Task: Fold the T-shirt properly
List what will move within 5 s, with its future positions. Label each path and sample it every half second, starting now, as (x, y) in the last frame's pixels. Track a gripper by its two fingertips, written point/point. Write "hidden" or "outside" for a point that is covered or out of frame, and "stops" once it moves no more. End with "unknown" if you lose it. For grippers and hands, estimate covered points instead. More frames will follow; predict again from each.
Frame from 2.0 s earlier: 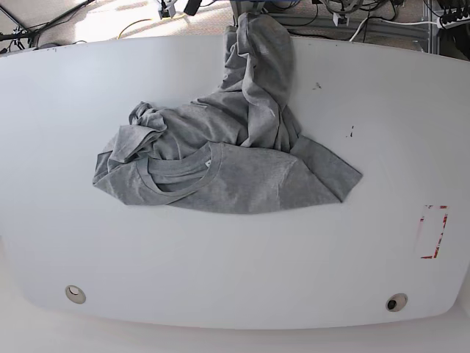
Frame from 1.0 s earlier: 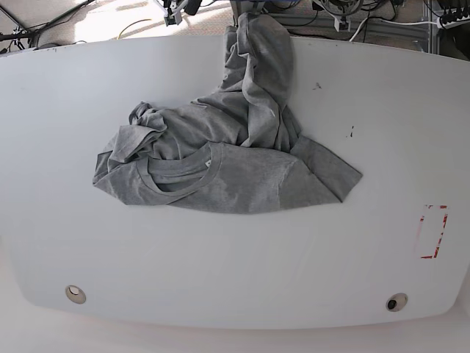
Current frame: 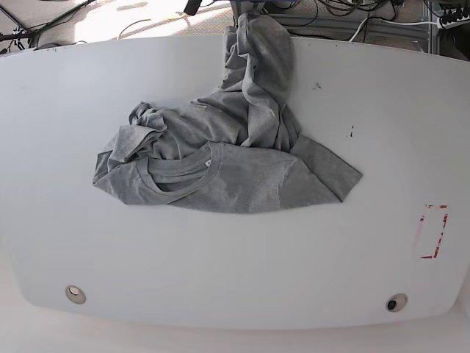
robot's left gripper: outside outside (385, 9)/(360, 7) (382, 39)/(356, 38) (380, 71)/(344, 70) (378, 79)/(342, 75) (377, 78)/(341, 75) (379, 92)/(343, 89) stops
robot's right gripper: outside outside/(161, 0) (149, 27)/(141, 28) (145, 77)/(136, 79) (182, 126)/(160, 135) (228, 136)/(210, 151) (235, 150)/(219, 167) (235, 163)/(219, 181) (240, 176)/(222, 194) (242, 151)/(226, 168) (239, 160)/(222, 177)

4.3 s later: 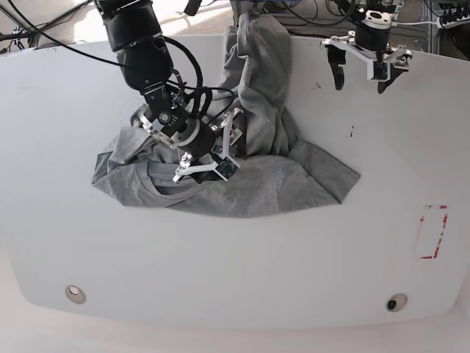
grey T-shirt: (231, 144) (230, 144) (230, 144) (230, 144) (230, 144) (230, 145) (230, 144) (230, 144) (226, 151) (221, 160) (211, 181)
robot's left gripper: (379, 93)/(343, 90) (379, 93)/(343, 90) (379, 93)/(343, 90) (380, 97)/(344, 94) (381, 97)/(344, 94) (381, 97)/(345, 94) (381, 97)/(345, 94) (374, 98)/(338, 94) (368, 94)/(332, 89) (348, 108)/(313, 102) (336, 134)/(300, 127)
robot's right gripper: (241, 163)/(225, 180) (241, 152)/(224, 169) (235, 168)/(218, 185) (234, 156)/(217, 173) (260, 149)/(246, 167) (257, 169)/(242, 186) (243, 182)/(227, 199) (246, 166)/(230, 182) (240, 194)/(239, 195) (214, 293)/(214, 294) outside

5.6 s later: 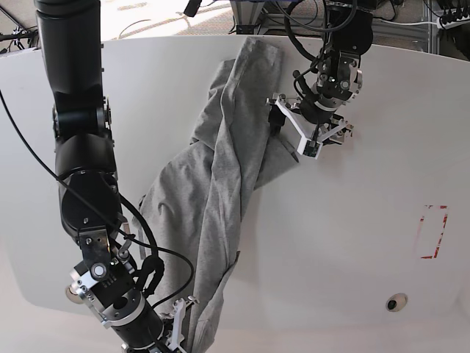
grey T-shirt: (207, 195) (206, 195) (209, 222) (212, 249) (226, 257) (258, 236) (263, 197) (254, 171) (252, 158) (255, 152) (256, 152)
robot's left gripper: (310, 153)/(277, 144) (300, 169)/(268, 161) (282, 173)/(280, 173) (340, 215)/(338, 214) (413, 251)/(411, 251) (443, 255)/(441, 255) (456, 186)/(454, 186) (438, 137)/(437, 137) (443, 112)/(442, 112) (444, 108)/(443, 107) (441, 108)/(439, 108)
robot's right gripper: outside outside outside outside outside (55, 337)/(54, 337) (74, 244)/(73, 244) (98, 164)/(98, 164) (108, 126)/(107, 126) (131, 119)/(99, 125) (143, 154)/(109, 160)

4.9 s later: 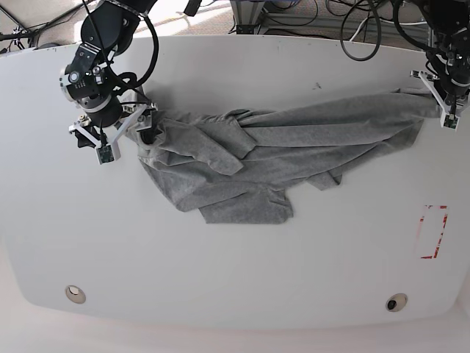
grey T-shirt: (256, 152) (256, 152) (255, 152) (255, 152) (255, 152) (255, 152) (257, 156) (253, 180) (250, 203) (279, 287) (260, 267)
robot's left gripper: (443, 108)/(441, 108) (439, 108)/(437, 108) (438, 115)/(436, 114) (437, 116)/(435, 116) (437, 116)/(436, 116) (437, 117)/(435, 116) (438, 122)/(436, 121) (437, 139)/(436, 139) (439, 232)/(437, 231) outside (467, 319)/(465, 319)
robot's right gripper: (144, 145)/(110, 151) (166, 174)/(134, 184) (158, 137)/(125, 149) (169, 144)/(136, 157) (175, 196)/(145, 206) (183, 194)/(156, 200) (213, 187)/(188, 196) (182, 192)/(180, 192) (134, 273)/(132, 274) outside outside

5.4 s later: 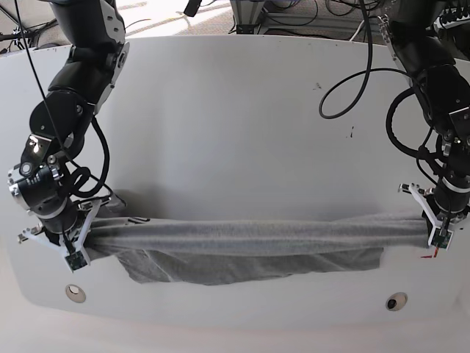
grey T-shirt: (243, 244) (245, 185) (245, 177) (245, 169) (242, 172) (241, 171) (241, 170) (240, 170) (240, 170) (242, 166) (251, 143)
robot's left gripper: (436, 237)/(434, 237) (430, 144)/(429, 143) (420, 120)/(418, 119) (416, 124)/(415, 123) (420, 139)/(409, 134) (437, 162)/(408, 150) (457, 163)/(424, 155) (420, 127)/(389, 120) (409, 126)/(380, 119) (395, 122)/(393, 122) (407, 99)/(405, 99)
robot's right gripper: (78, 250)/(76, 250) (100, 157)/(98, 158) (112, 124)/(110, 125) (110, 122)/(109, 122) (106, 135)/(104, 136) (99, 150)/(67, 163) (79, 134)/(46, 138) (84, 118)/(56, 119) (101, 113)/(77, 112) (89, 118)/(86, 118) (75, 89)/(72, 89)

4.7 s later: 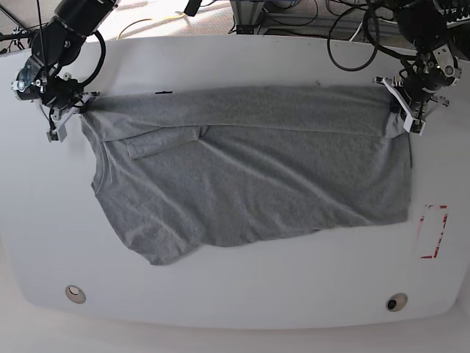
grey T-shirt: (243, 163) (256, 129) (257, 127) (257, 127) (257, 127) (257, 127) (257, 127) (257, 127) (257, 128) (257, 129) (259, 132)
robot's left gripper: (398, 114)/(396, 113) (415, 90)/(413, 90) (430, 90)/(405, 78) (452, 115)/(422, 105) (452, 115)/(422, 106) (452, 115)/(422, 106) (449, 116)/(419, 106) (448, 116)/(418, 106) (448, 116)/(418, 106) (451, 113)/(422, 103) (451, 114)/(422, 104)
robot's right gripper: (83, 111)/(80, 111) (68, 79)/(65, 79) (72, 69)/(69, 70) (100, 94)/(77, 99) (152, 116)/(130, 125) (168, 106)/(148, 116) (171, 106)/(151, 116) (165, 110)/(159, 113) (162, 117)/(161, 118) (159, 149)/(158, 149) (157, 175)/(156, 175)

